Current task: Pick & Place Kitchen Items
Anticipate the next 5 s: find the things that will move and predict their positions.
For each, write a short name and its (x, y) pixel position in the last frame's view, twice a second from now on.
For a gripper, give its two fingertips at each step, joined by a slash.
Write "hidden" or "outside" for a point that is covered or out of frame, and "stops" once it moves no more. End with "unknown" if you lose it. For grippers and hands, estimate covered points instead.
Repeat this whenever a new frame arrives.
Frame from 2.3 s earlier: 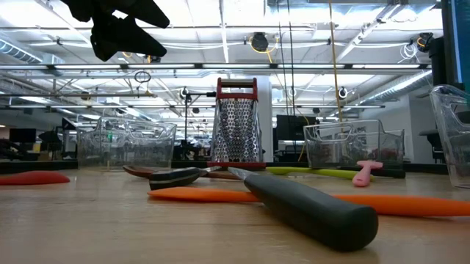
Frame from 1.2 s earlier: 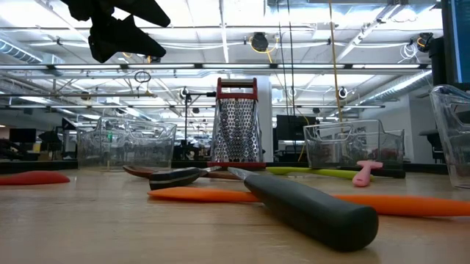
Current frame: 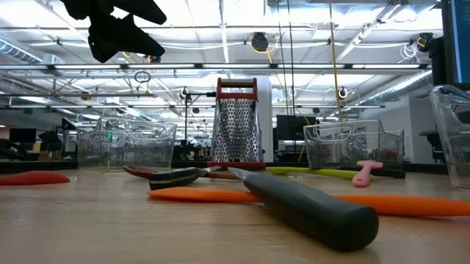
red silicone spatula: (15, 179) (15, 179) (15, 179) (15, 179) (15, 179) (15, 179) (16, 179) (17, 179) (21, 179) (22, 179) (26, 179)
robot's left gripper: (166, 53)/(167, 22) (161, 56)/(161, 21) (72, 123)/(79, 102) (21, 139)/(25, 134) (13, 152)/(18, 153) outside outside outside outside outside (1, 200)/(11, 197)

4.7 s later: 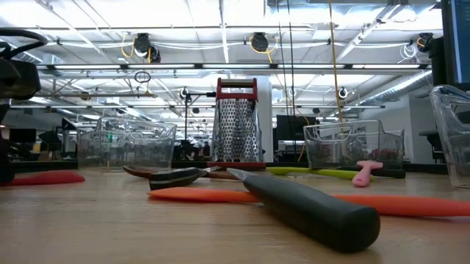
red silicone spatula: (23, 179) (28, 180) (43, 180) stops
robot's left gripper: outside (13, 205)/(20, 206) (62, 201)/(64, 201) (58, 195)/(58, 195) (25, 205)/(27, 210) outside outside outside outside outside outside

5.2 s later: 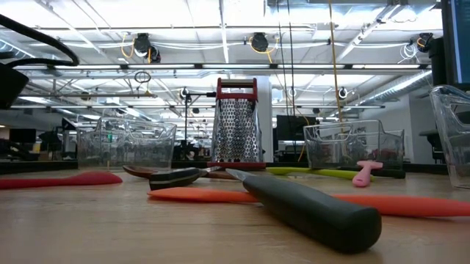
red silicone spatula: (43, 181) (43, 179) (43, 177) (46, 173) (76, 129) (157, 43) hidden hidden hidden hidden (166, 70)
robot's left gripper: outside outside outside outside outside (147, 54)/(148, 44) outside outside outside (218, 24)/(219, 19) (146, 85)/(149, 83)

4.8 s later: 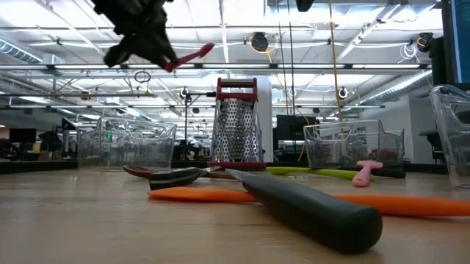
red silicone spatula: (189, 57) (130, 89) (120, 111) (124, 125) (122, 131) (125, 138) (130, 147) (132, 157) (130, 167) stops
robot's left gripper: (177, 68)/(180, 65) (118, 97)/(122, 96) (113, 114)/(117, 114) (119, 125)/(123, 124) (119, 124)/(123, 123) (118, 138)/(122, 137) (121, 145)/(127, 144) (115, 146)/(127, 144) (119, 136)/(136, 132) (151, 73)/(162, 62) (166, 43)/(177, 25)

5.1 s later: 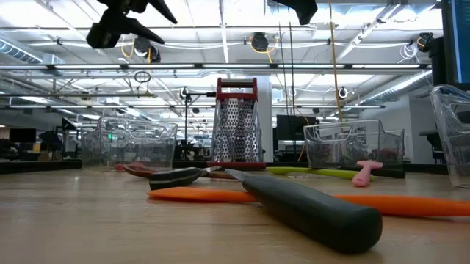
small knife with black steel-striped handle: (185, 176) (185, 176) (185, 176) (185, 176) (185, 176) (188, 176) (191, 176) (190, 176) (189, 177) (185, 160) (183, 74)
robot's left gripper: (167, 43)/(178, 25) (152, 91)/(172, 74) (136, 126)/(161, 113) (172, 159)/(195, 146) (177, 155)/(198, 146) (170, 173)/(192, 166) (180, 172)/(202, 164) (184, 167)/(206, 160) (163, 208)/(185, 207) (168, 203)/(177, 203) (178, 100)/(186, 97)

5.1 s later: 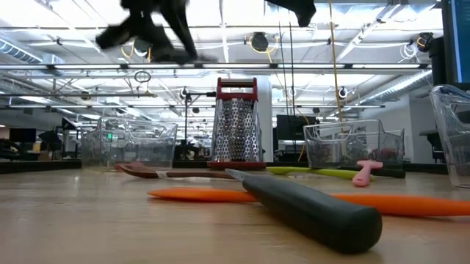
small knife with black steel-striped handle: (182, 56) hidden hidden hidden hidden hidden hidden hidden hidden (283, 22) (273, 47)
robot's left gripper: (187, 68)/(194, 63) outside outside outside outside outside outside outside outside outside (204, 40)/(210, 32)
robot's right gripper: outside outside outside outside outside outside outside outside outside (248, 11)/(249, 18) (267, 68)/(270, 71)

